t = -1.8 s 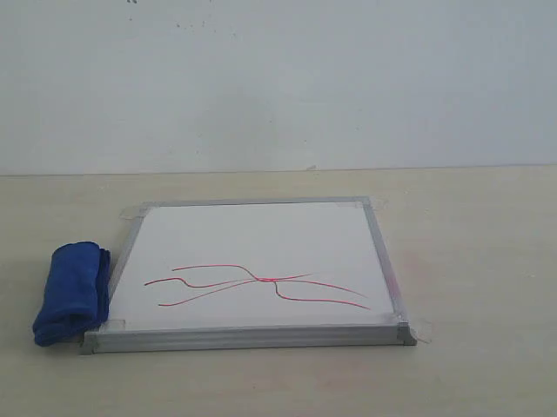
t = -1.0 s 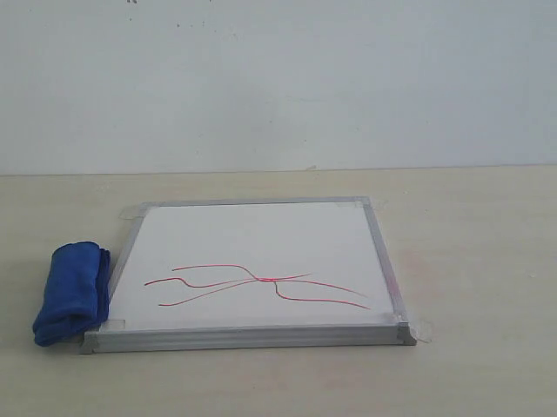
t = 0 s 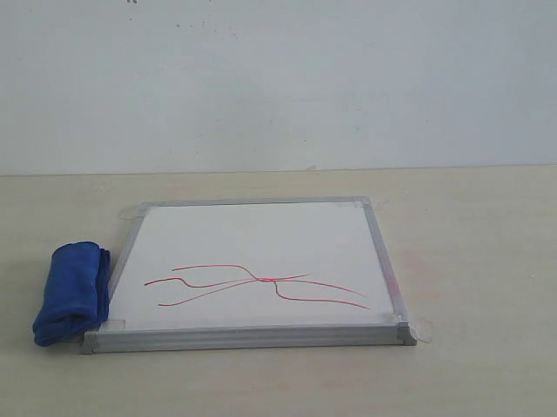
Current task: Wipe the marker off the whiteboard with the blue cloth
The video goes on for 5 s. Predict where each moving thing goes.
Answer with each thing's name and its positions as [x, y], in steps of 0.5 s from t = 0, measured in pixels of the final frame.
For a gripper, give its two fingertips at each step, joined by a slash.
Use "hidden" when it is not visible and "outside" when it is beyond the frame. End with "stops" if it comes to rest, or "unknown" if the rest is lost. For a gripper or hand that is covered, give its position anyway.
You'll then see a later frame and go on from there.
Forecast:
robot's left gripper: outside outside outside outside outside outside outside outside [7, 230]/[11, 230] [46, 243]/[49, 242] [34, 256]/[38, 255]

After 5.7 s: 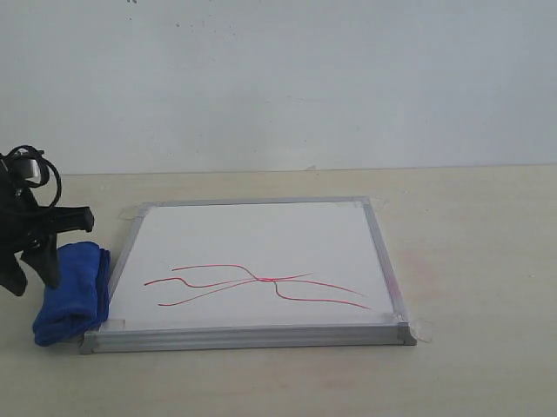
blue cloth: [73, 293] [73, 293] [73, 293] [74, 294] [74, 294] [74, 294] [74, 294] [73, 289] [68, 268] [101, 246] [190, 223]
robot's left gripper: [28, 289]/[60, 283] [31, 268]/[87, 255] [33, 285]/[86, 266] [60, 294]/[106, 270] [52, 282]/[100, 262] [49, 290]/[98, 270] [52, 297]/[100, 276] [52, 296]/[100, 275] [70, 287]/[83, 282] [60, 232]/[73, 227] [173, 211]/[184, 209]

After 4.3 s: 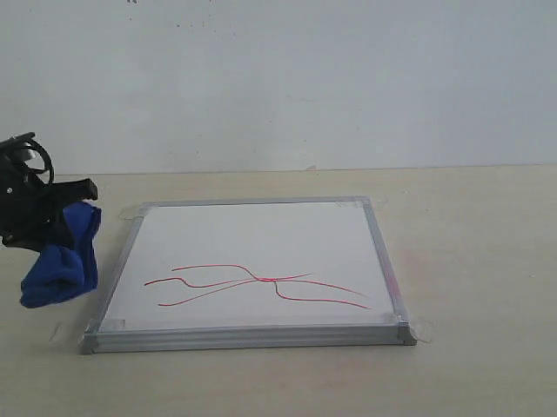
blue cloth: [65, 255] [155, 233] [244, 210] [313, 254] [322, 281] [372, 294] [321, 279] [349, 282] [353, 281] [289, 280] [252, 288]
robot's left gripper: [63, 254]/[77, 249] [125, 217]/[137, 213] [239, 198]/[250, 198] [317, 241]/[328, 244] [327, 282]/[338, 286] [378, 303]/[390, 310] [314, 270]/[325, 275] [391, 297]/[403, 303] [302, 254]/[313, 259] [313, 276]/[324, 281] [228, 273]/[238, 279]

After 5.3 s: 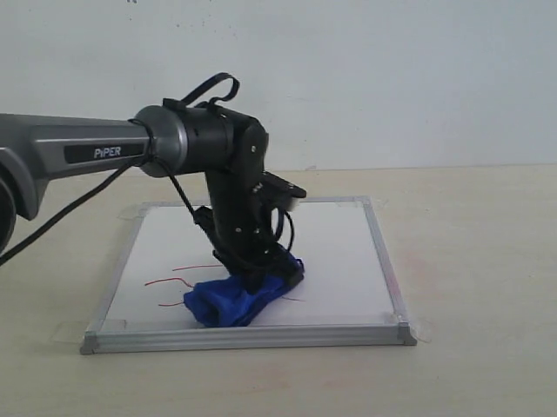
blue cloth: [242, 292] [309, 299] [267, 288] [198, 273] [257, 275] [159, 258] [291, 285] [229, 277] [163, 273] [223, 288] [189, 285]
robot's left gripper: [254, 291]/[264, 298] [336, 317]/[345, 328] [217, 269]/[227, 274] [206, 262]/[216, 265] [267, 263]/[277, 269] [168, 246]/[179, 249] [298, 289]/[308, 294] [242, 273]/[252, 275] [115, 269]/[127, 268] [290, 306]/[300, 312] [181, 283]/[190, 289]

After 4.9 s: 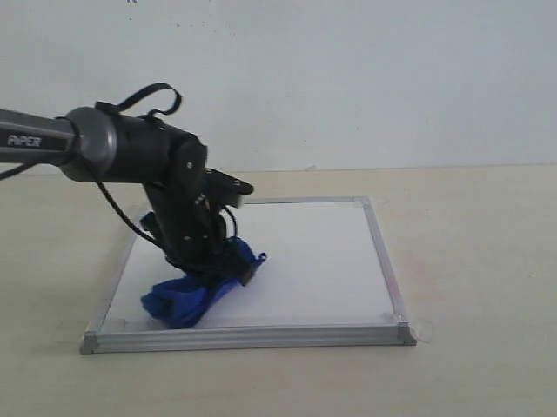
blue cloth: [203, 285] [135, 288] [178, 298] [145, 297] [205, 283] [152, 259] [238, 262] [298, 218] [326, 190] [362, 199] [399, 208]
robot's left gripper: [218, 288]/[228, 294] [143, 292]/[153, 295] [197, 316]/[205, 323] [130, 310]/[142, 310] [226, 277]/[237, 277] [138, 253]/[149, 250] [268, 258]/[278, 254] [288, 210]/[298, 206] [367, 171]/[377, 162] [405, 231]/[416, 224] [410, 198]/[420, 189]

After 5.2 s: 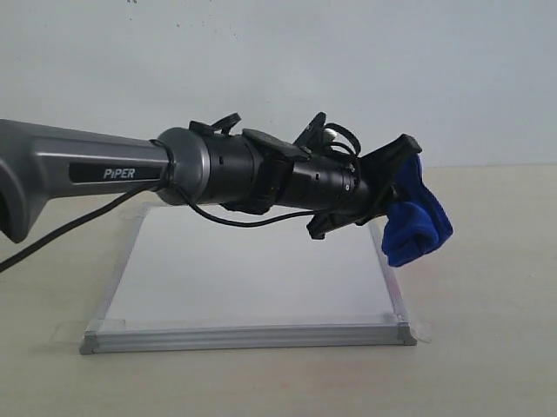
blue cloth: [413, 212] [408, 230] [408, 241] [411, 251] [411, 252] [412, 251] [412, 250] [412, 251] [410, 254] [408, 257] [407, 259]
robot's left gripper: [403, 203]/[413, 194] [398, 228]/[407, 221] [402, 239]/[411, 231] [399, 246]/[407, 238] [409, 221]/[418, 213] [405, 236]/[414, 228] [405, 240]/[413, 232] [405, 241]/[413, 233] [400, 241]/[408, 232] [396, 250]/[405, 243] [390, 266]/[421, 240]

